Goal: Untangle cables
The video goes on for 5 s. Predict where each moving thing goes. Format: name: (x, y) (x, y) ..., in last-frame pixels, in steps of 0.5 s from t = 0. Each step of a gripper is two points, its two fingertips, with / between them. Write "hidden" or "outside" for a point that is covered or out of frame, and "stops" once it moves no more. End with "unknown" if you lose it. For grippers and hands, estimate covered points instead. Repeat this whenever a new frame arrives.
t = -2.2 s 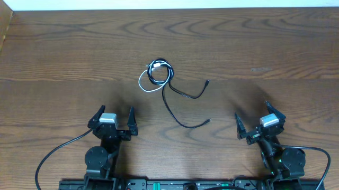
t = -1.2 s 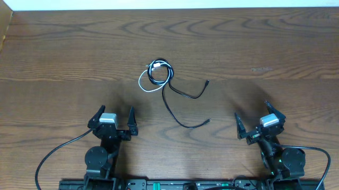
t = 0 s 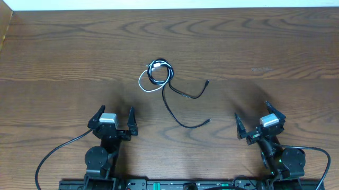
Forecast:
robot's left gripper: (105, 106)/(133, 108) (105, 106)/(133, 108) (105, 106)/(133, 108) (105, 106)/(133, 108) (105, 106)/(133, 108) (105, 106)/(133, 108) (105, 106)/(133, 108) (104, 105)/(132, 106) (94, 104)/(123, 103) (94, 100)/(123, 99) (94, 100)/(123, 99)

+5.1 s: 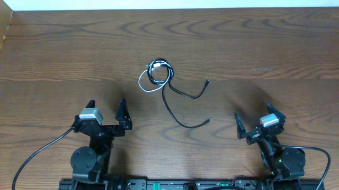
robot's left gripper: (94, 100)/(123, 99) (94, 100)/(123, 99) (94, 100)/(123, 99) (95, 100)/(124, 99) (94, 97)/(123, 95) (95, 77)/(124, 74) (98, 75)/(126, 73) (98, 75)/(126, 73) (101, 70)/(128, 68) (102, 66)/(130, 63) (106, 66)/(132, 64)

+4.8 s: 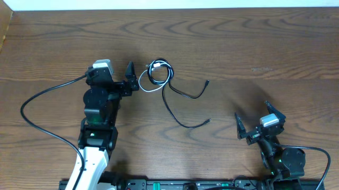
robot's left gripper: (104, 65)/(131, 63) (108, 66)/(134, 64) (111, 66)/(136, 63) (111, 66)/(136, 64) (114, 86)/(138, 83) (115, 102)/(138, 99) stops

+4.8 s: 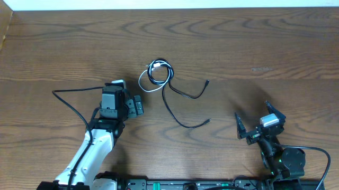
robot's left gripper: (115, 102)/(138, 99) (115, 97)/(138, 94) (113, 75)/(137, 72) (118, 87)/(140, 85) (138, 89)/(138, 89) (137, 82)/(144, 77) (133, 86)/(149, 73) stops
robot's right gripper: (236, 113)/(264, 103) (236, 113)/(264, 103) (236, 113)/(264, 102) (236, 112)/(264, 101) (252, 73)/(289, 58) (247, 29)/(282, 8) (235, 42)/(261, 21) (235, 43)/(261, 22) (234, 45)/(259, 24) (232, 47)/(256, 26) (231, 49)/(254, 27)

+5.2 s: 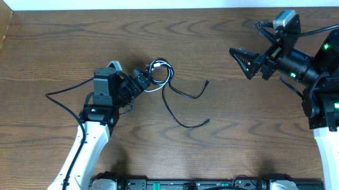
black cable: (173, 90) (173, 90) (173, 90) (173, 90) (173, 90) (173, 90) (173, 90) (173, 90) (173, 90) (172, 93) (171, 106)
white cable: (156, 75) (156, 75) (156, 75) (156, 75) (156, 75) (156, 75) (156, 75) (156, 75) (156, 75) (155, 79) (153, 98)
robot's left gripper: (133, 86)/(149, 73) (133, 86)/(149, 73) (133, 86)/(149, 73) (133, 86)/(149, 73) (133, 86)/(149, 73) (133, 86)/(149, 73) (132, 85)/(149, 72) (136, 82)/(137, 82) (135, 96)/(144, 90) (135, 104)/(144, 98) (130, 103)/(140, 98)
robot's right gripper: (231, 50)/(253, 27) (230, 51)/(253, 28) (230, 51)/(253, 29) (230, 52)/(252, 30) (230, 53)/(252, 31) (228, 53)/(237, 46) (213, 60)/(223, 56) (206, 64)/(207, 63) (171, 67)/(183, 63) (165, 77)/(169, 76) (163, 93)/(165, 93)

